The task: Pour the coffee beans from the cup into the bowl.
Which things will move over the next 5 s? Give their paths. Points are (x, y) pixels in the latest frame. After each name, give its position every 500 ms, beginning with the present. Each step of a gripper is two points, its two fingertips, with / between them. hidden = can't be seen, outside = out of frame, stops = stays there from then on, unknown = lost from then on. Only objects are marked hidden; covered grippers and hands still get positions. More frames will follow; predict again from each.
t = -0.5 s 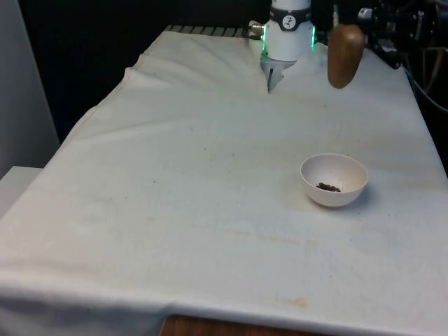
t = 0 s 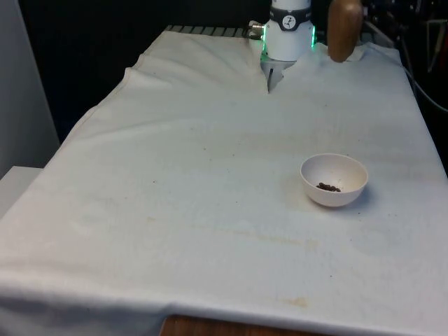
brown wooden cup: (344, 28) (337, 23) (329, 17) (318, 15) (304, 20) (293, 28) (284, 37) (277, 45) (266, 57) (257, 67) (251, 77)
black two-finger gripper: (335, 0)/(339, 8) outside outside outside outside (282, 1)/(288, 9) (271, 8)/(278, 18) (265, 16)/(270, 27) (252, 30)/(257, 40) (242, 43)/(249, 52) (235, 55)/(244, 62)

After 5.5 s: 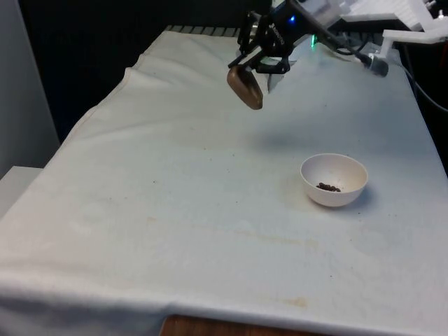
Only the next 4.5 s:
brown wooden cup: (245, 87) (238, 97) (236, 106) (238, 115) (245, 128) (253, 139) (248, 144) stops
black two-finger gripper: (229, 66)/(238, 73) (221, 78)/(231, 83) (219, 89)/(229, 93) (219, 101)/(230, 105) (225, 116)/(236, 118) (231, 128)/(242, 130) (227, 131)/(250, 142) (221, 120)/(257, 139) (221, 109)/(262, 129) (226, 109)/(269, 126)

